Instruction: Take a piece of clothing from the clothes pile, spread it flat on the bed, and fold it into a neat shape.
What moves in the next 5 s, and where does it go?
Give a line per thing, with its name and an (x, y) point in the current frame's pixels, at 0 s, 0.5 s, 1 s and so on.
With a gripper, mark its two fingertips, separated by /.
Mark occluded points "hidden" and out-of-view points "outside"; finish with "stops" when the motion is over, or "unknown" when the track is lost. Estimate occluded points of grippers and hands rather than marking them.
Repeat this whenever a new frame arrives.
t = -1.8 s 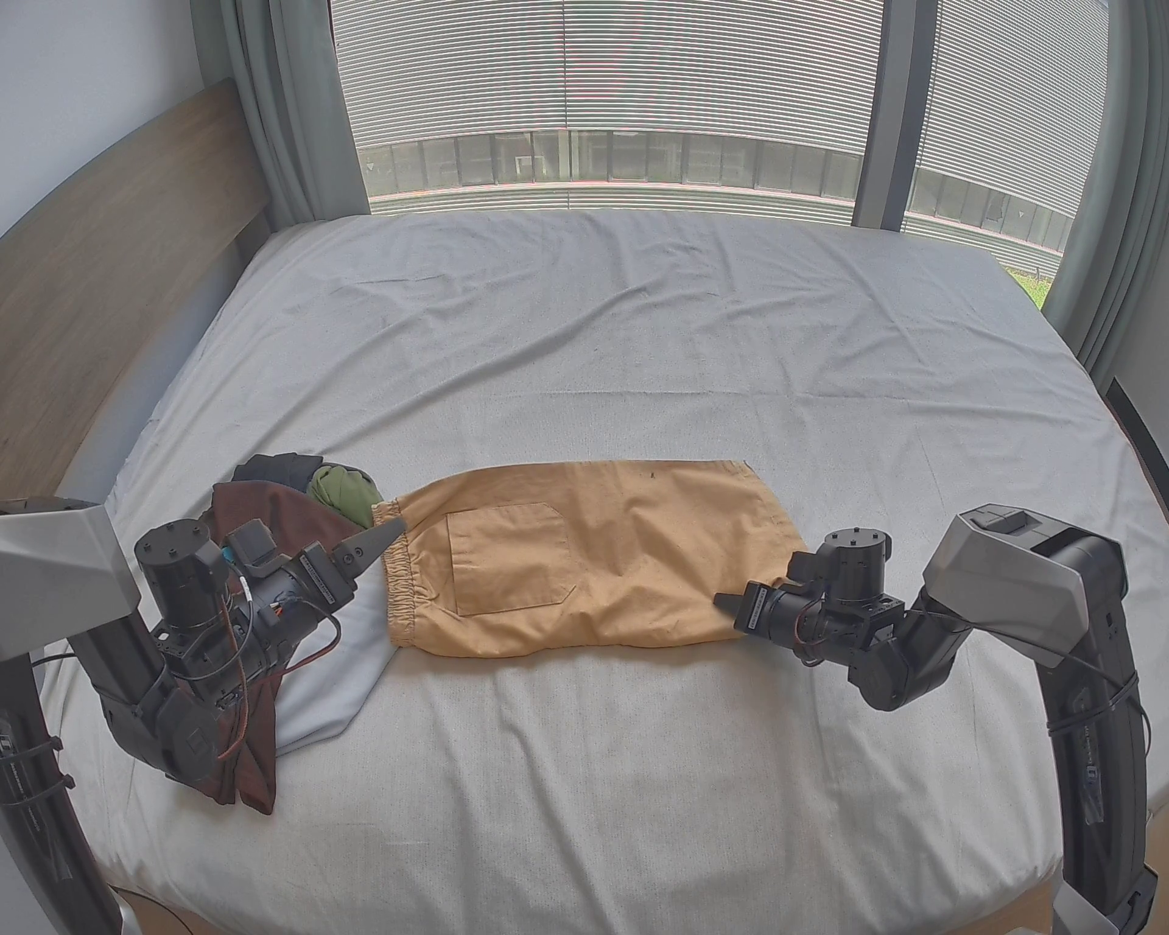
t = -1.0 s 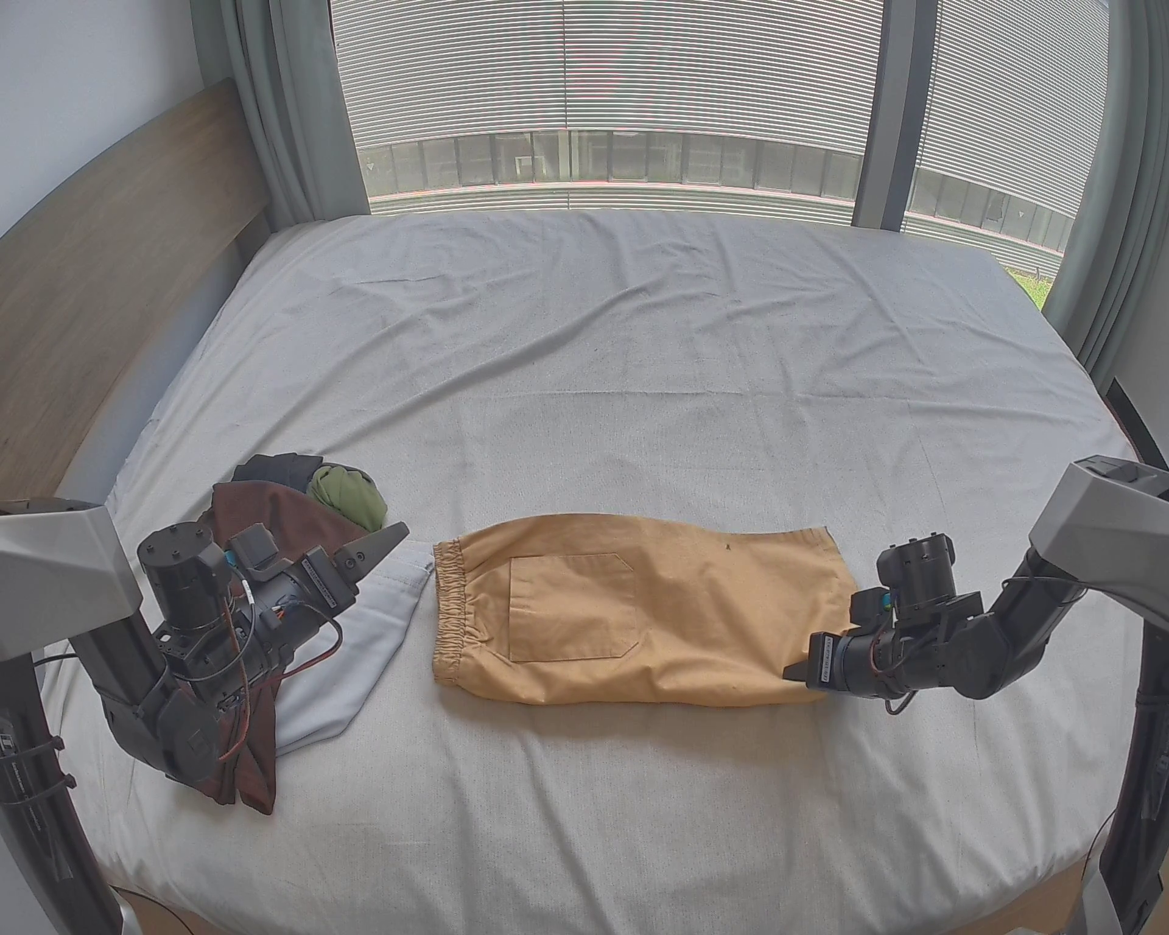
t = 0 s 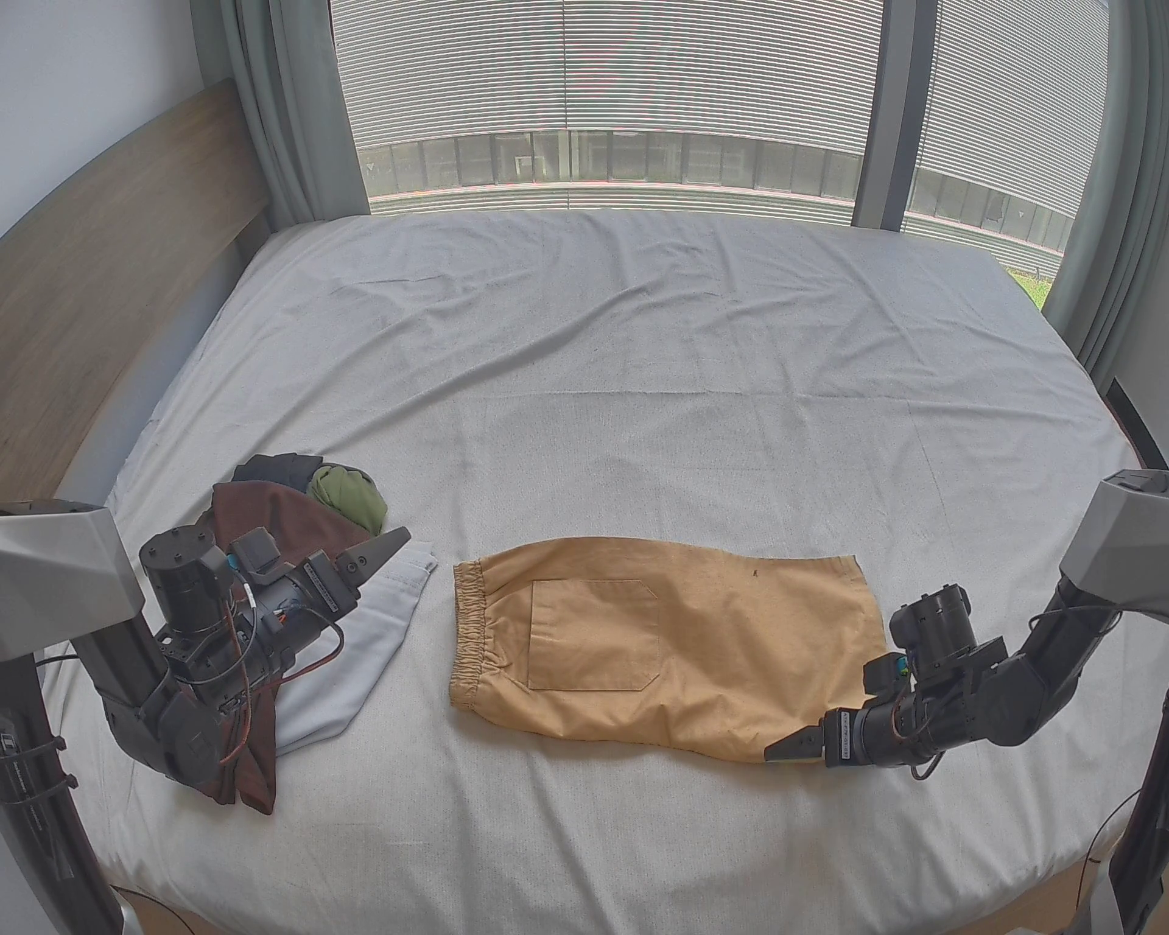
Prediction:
tan shorts: (674, 650) (676, 652) (676, 652) (676, 652) (676, 652) (676, 652) (674, 653) (668, 657) (626, 663) (604, 665) (627, 664)
robot's left gripper: (359, 566)/(404, 533) (386, 602)/(433, 573) (421, 638)/(473, 612) (431, 667)/(484, 642) (443, 683)/(498, 657) (473, 664)/(527, 634) (485, 648)/(534, 618) (492, 652)/(499, 647) (431, 651)/(438, 646) (400, 646)/(407, 641) (477, 623)/(484, 619)
robot's right gripper: (769, 746)/(835, 749) (734, 759)/(800, 751) (786, 602)/(835, 614) (799, 594)/(847, 607) (794, 588)/(842, 600) (794, 589)/(842, 602) (793, 589)/(841, 602) (786, 607)/(834, 618) (758, 631)/(808, 635) (747, 648)/(798, 650) (748, 639)/(798, 641)

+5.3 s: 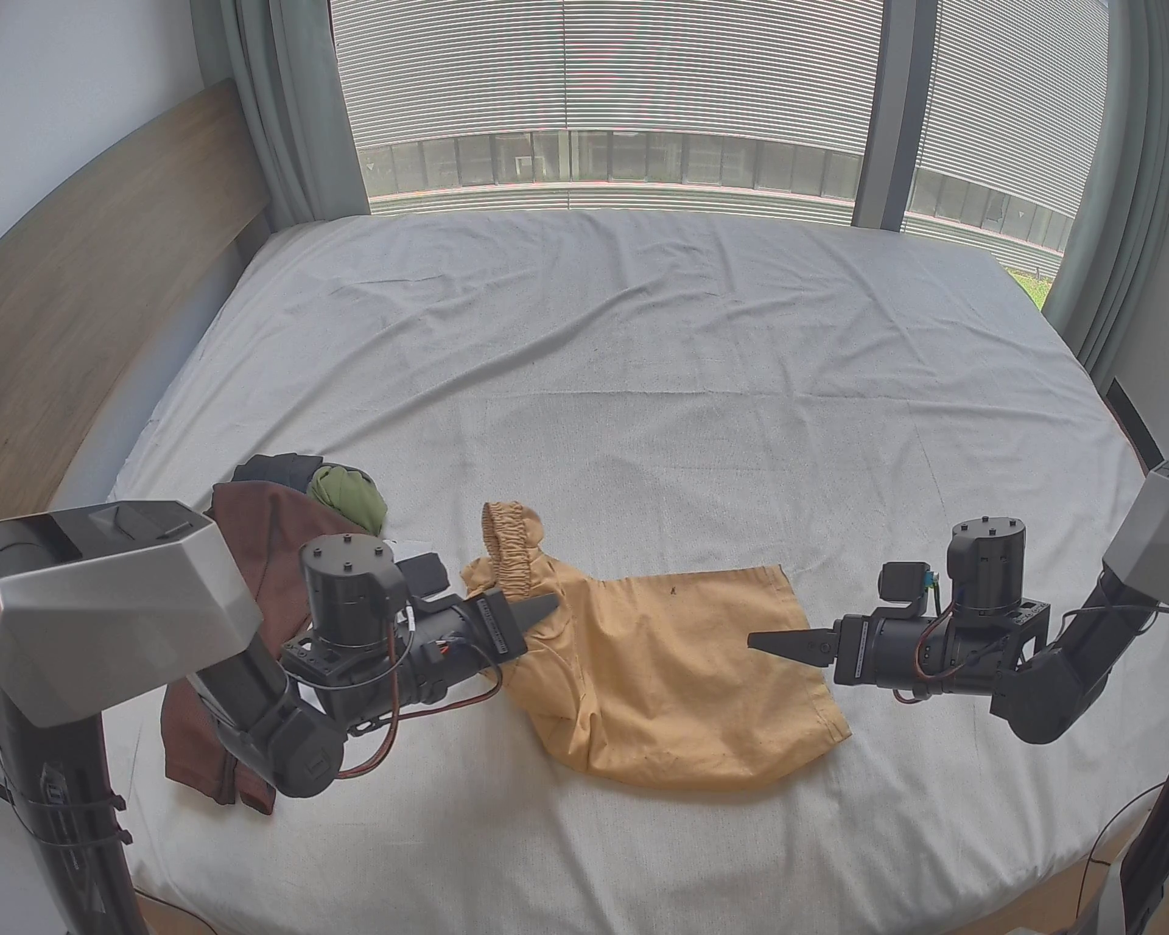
tan shorts: (647, 663) (669, 666) (692, 669) (704, 672) (708, 676) (712, 680) (714, 681) stops
robot's left gripper: (541, 601)/(550, 598) (616, 583)/(625, 580) (679, 592)/(689, 590) (723, 610)/(734, 608) (745, 621)/(756, 618) (697, 625)/(776, 607) (612, 627)/(692, 606) (511, 588)/(583, 562) (491, 582)/(552, 549) (493, 588)/(550, 554) (501, 612)/(559, 582)
robot's right gripper: (752, 634)/(801, 636) (759, 620)/(808, 624) (770, 606)/(819, 612) (786, 579)/(834, 589) (794, 571)/(841, 581) (795, 572)/(842, 583) (778, 595)/(827, 604) (768, 579)/(817, 589) (755, 583)/(804, 593) (786, 602)/(790, 603) (817, 601)/(821, 602)

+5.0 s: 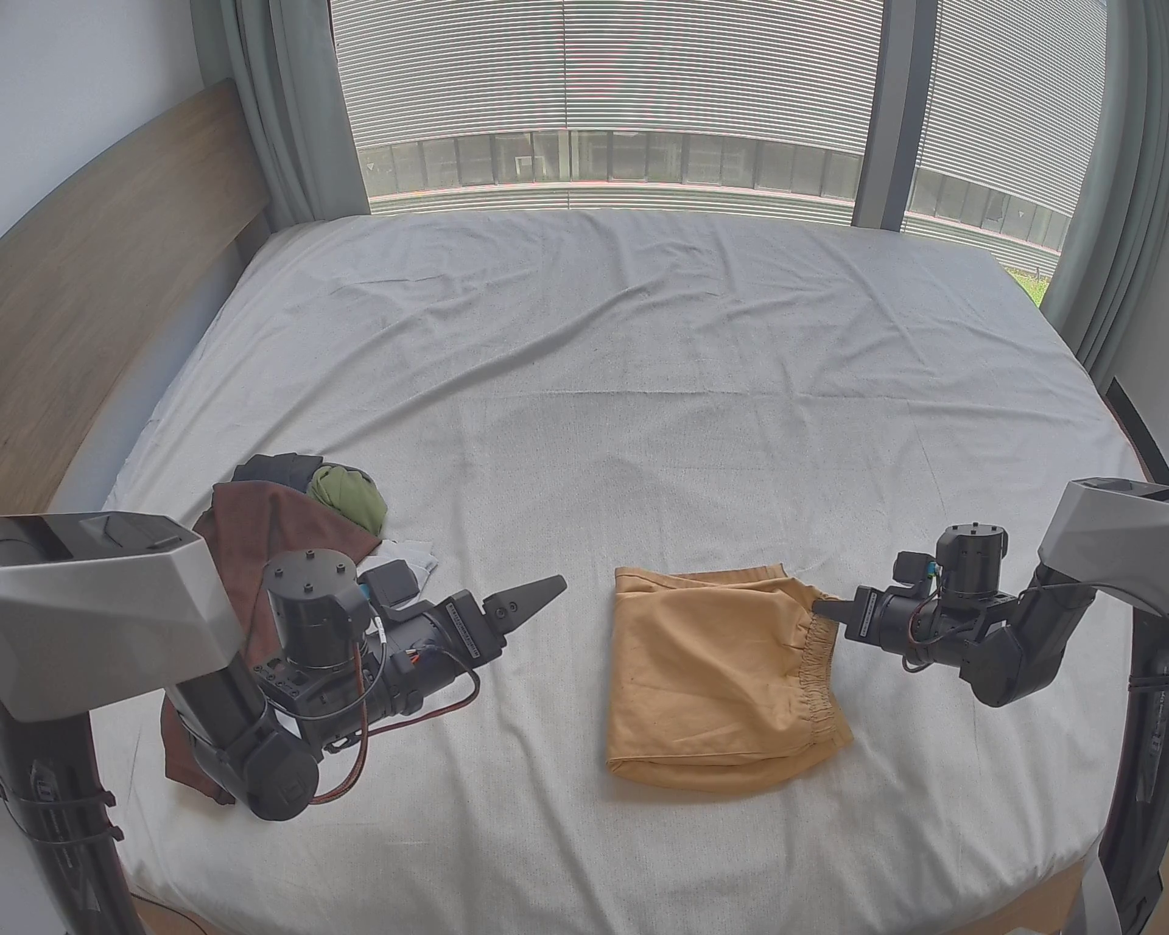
tan shorts: (723, 681) (722, 681) (722, 681) (722, 681) (719, 681) (712, 680) (704, 651) (694, 598) (683, 543) (666, 499) (641, 472)
robot's left gripper: (501, 612)/(559, 582) (505, 619)/(564, 589) (506, 620)/(564, 591) (505, 619)/(564, 589) (505, 616)/(563, 586) (504, 615)/(562, 586) (502, 607)/(559, 577) (498, 602)/(555, 572) (476, 592)/(529, 560) (459, 576)/(510, 542) (457, 573)/(508, 538)
robot's right gripper: (817, 601)/(821, 602) (806, 603)/(834, 611) (810, 652)/(859, 666) (794, 689)/(844, 702) (758, 703)/(810, 714) (767, 705)/(794, 711) (758, 651)/(766, 655) (738, 552)/(744, 557) (731, 481)/(737, 488) (723, 408)/(729, 416) (691, 364)/(698, 372)

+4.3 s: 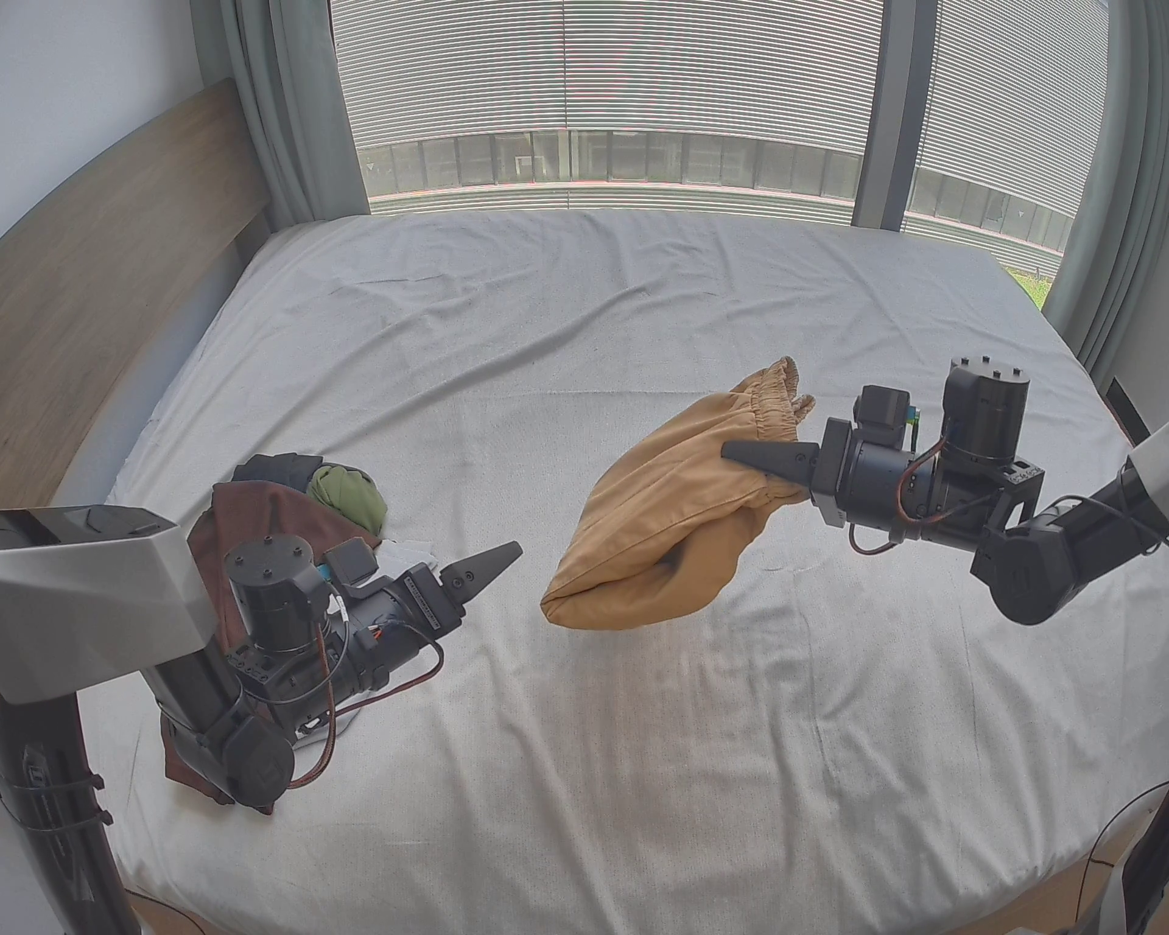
tan shorts: (676, 509) (651, 483) (626, 456) (609, 444) (623, 489) (637, 535) (639, 550) stops
robot's left gripper: (463, 583)/(515, 549) (457, 573)/(509, 538) (458, 570)/(509, 536) (458, 574)/(507, 537) (456, 572)/(505, 535) (456, 570)/(505, 533) (457, 569)/(505, 533) (456, 566)/(504, 529) (449, 561)/(497, 523) (447, 557)/(494, 519) (418, 523)/(462, 483)
robot's right gripper: (726, 444)/(732, 451) (707, 377)/(713, 385) (667, 366)/(673, 373) (641, 397)/(647, 403) (679, 486)/(685, 492) (697, 533)/(704, 539) (686, 564)/(728, 594) (620, 596)/(673, 620) (636, 494)/(681, 526) (656, 557)/(702, 581) (704, 449)/(751, 480)

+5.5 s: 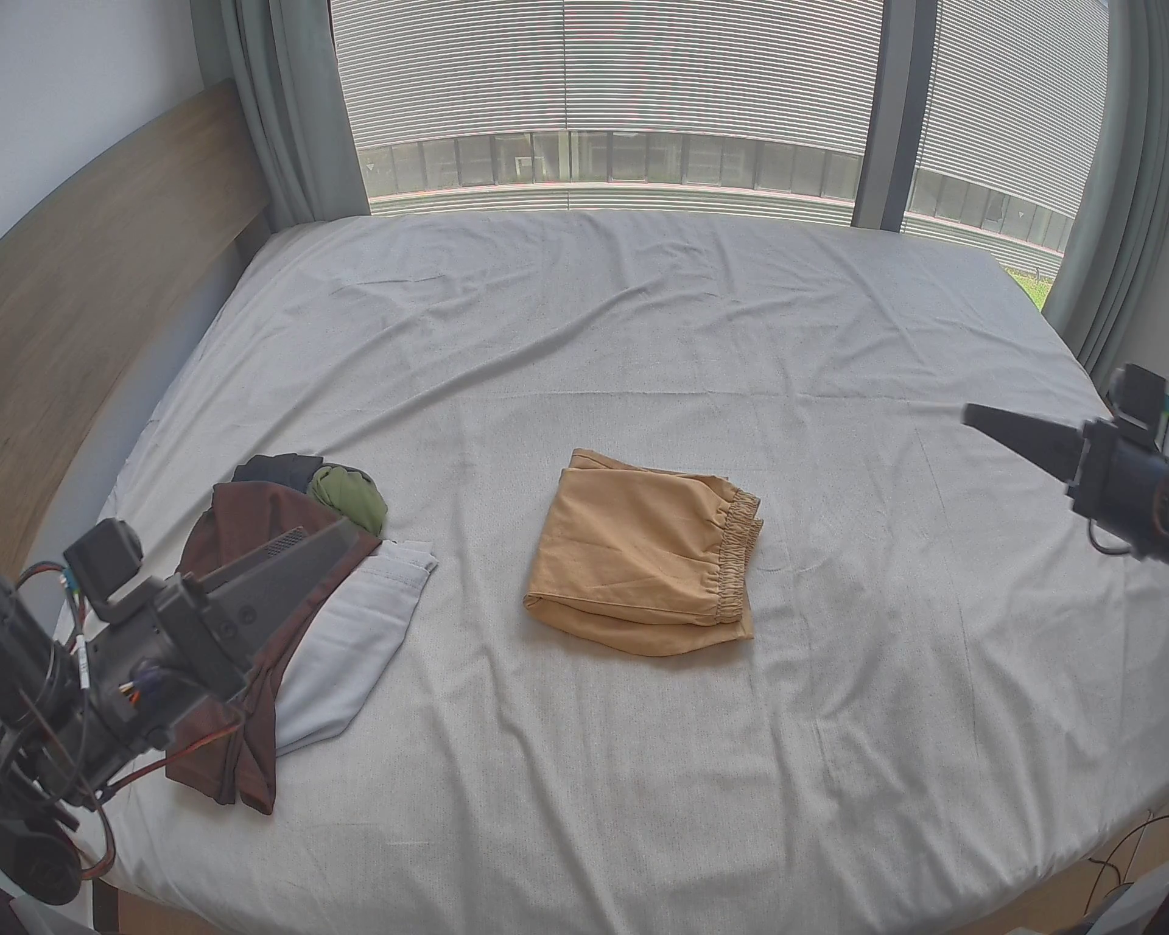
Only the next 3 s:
robot's left gripper: (303, 530)/(347, 526) (147, 637)/(175, 684) (84, 783)/(163, 841) (51, 782)/(134, 828) stops
robot's right gripper: (963, 404)/(988, 420) (1129, 654)/(1134, 592) (1111, 760)/outside (1106, 780)/(1164, 727) (1108, 777)/(1165, 729) (1125, 757)/outside (1102, 780)/(1164, 737)

